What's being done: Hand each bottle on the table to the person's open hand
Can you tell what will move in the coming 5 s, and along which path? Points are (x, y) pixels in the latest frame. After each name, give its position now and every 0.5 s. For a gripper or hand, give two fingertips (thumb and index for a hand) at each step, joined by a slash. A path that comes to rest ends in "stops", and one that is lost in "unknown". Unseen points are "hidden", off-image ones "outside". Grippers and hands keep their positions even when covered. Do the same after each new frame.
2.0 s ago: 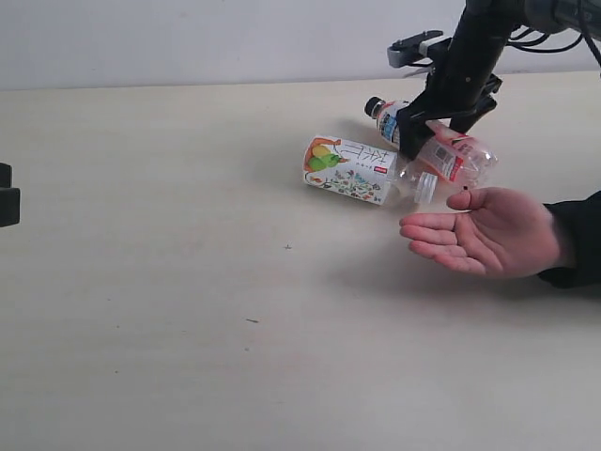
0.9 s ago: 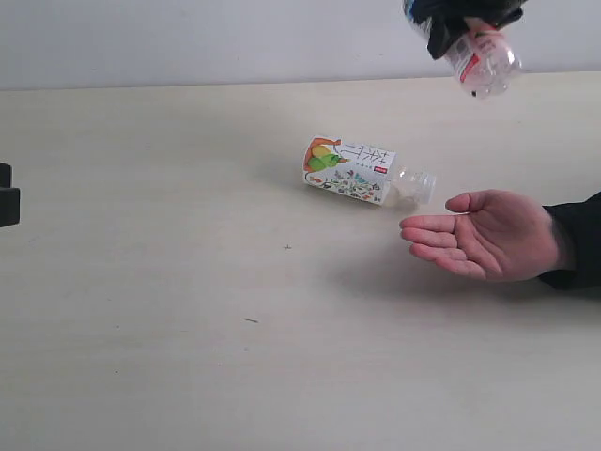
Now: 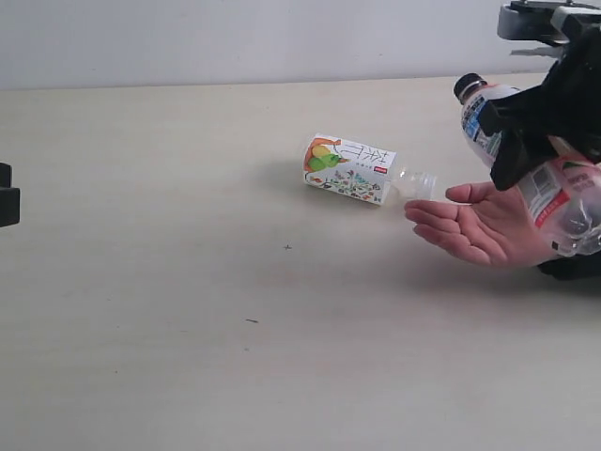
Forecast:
pink bottle with black cap: (535, 169) (524, 190) (515, 207) (514, 210) (506, 223) (518, 229) (592, 221) hidden hidden hidden hidden
person's hand: (448, 194)/(406, 206) (450, 196)/(416, 205) (452, 197)/(424, 203) (453, 197)/(424, 203) (456, 198)/(423, 206) (472, 202)/(441, 218) (533, 199)/(540, 228) outside outside (450, 192)/(408, 207) (452, 189)/(408, 206)
robot's right gripper: (492, 188)/(538, 184) (468, 218)/(512, 219) (469, 222)/(513, 221) (465, 223)/(517, 222) (460, 220)/(520, 219) (459, 168)/(519, 167) outside outside outside outside outside

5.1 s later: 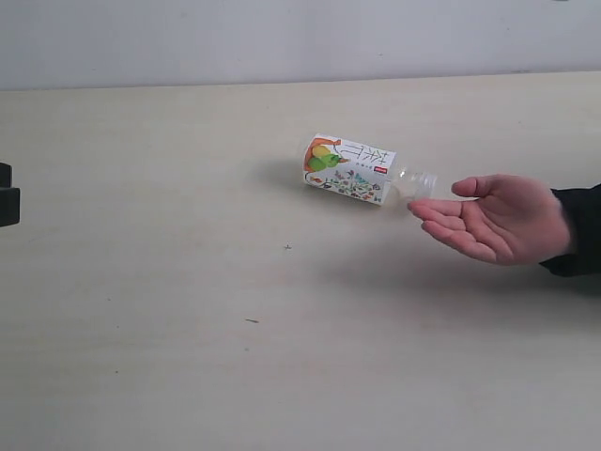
clear bottle with white fruit label: (364, 173) (364, 173) (364, 173) (364, 173) (364, 173) (364, 173) (364, 173) (362, 133) (386, 99) (411, 64) (432, 9)
person's hand: (453, 189)/(408, 206) (456, 195)/(415, 210) (457, 197)/(417, 210) (456, 198)/(415, 214) (454, 199)/(414, 217) (454, 198)/(409, 218) (455, 199)/(410, 220) stops
robot's right gripper: (481, 4)/(482, 3) (401, 73)/(401, 73) (364, 92)/(368, 86) (333, 160)/(353, 117) (333, 186)/(354, 132) (338, 188)/(357, 133) (340, 196)/(357, 155) (337, 155)/(356, 120) (347, 71)/(384, 38) (371, 63)/(416, 34) outside

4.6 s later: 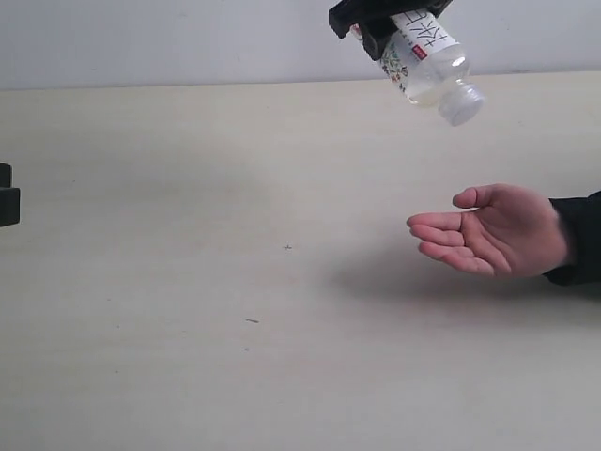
clear bottle with white fruit label: (418, 54) (442, 35) (478, 133) (514, 231) (517, 243) (516, 242) hidden hidden hidden hidden hidden
person's hand: (454, 201)/(408, 222) (455, 202)/(410, 223) (462, 202)/(417, 223) (469, 202)/(425, 223) (470, 202)/(428, 223) (471, 203)/(430, 224) outside outside outside outside outside
robot's right gripper: (371, 58)/(418, 30) outside (451, 179)/(509, 154) (465, 222)/(524, 200) (462, 224)/(520, 202) (452, 225)/(531, 194) (466, 199)/(553, 162) (535, 101)/(559, 93) (509, 78)/(510, 78) stops

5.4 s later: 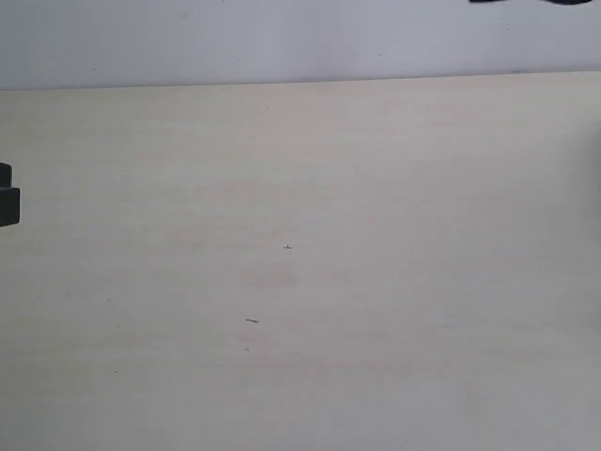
robot's left gripper: (3, 179)/(3, 179) (3, 179)/(3, 179) (3, 179)/(3, 179) (3, 179)/(3, 179) (3, 179)/(3, 179) (3, 179)/(3, 179) (3, 179)/(3, 179) (3, 179)/(3, 179) (3, 179)/(3, 179) (3, 179)/(3, 179) outside

